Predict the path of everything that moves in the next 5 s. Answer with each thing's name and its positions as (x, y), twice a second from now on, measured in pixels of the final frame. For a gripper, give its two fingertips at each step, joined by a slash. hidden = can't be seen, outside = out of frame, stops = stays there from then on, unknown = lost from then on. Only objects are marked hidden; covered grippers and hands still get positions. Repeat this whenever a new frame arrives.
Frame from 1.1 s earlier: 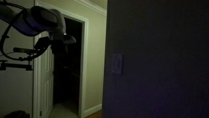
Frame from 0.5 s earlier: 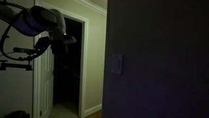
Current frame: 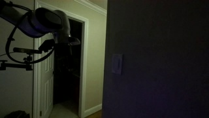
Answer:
robot gripper: (71, 76)/(62, 74) (81, 83)/(72, 80) (87, 83)/(77, 81) (94, 81)/(85, 79) (101, 78)/(93, 77) (107, 74)/(101, 74) (110, 68)/(107, 68) (113, 63)/(112, 63) (115, 63)/(113, 63) (116, 63)/(114, 63) (106, 74)/(102, 72)

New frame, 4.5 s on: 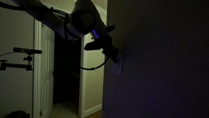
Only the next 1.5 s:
robot gripper: (117, 62)/(115, 62) (107, 73)/(102, 72) (97, 84)/(90, 81) (88, 94)/(78, 90)

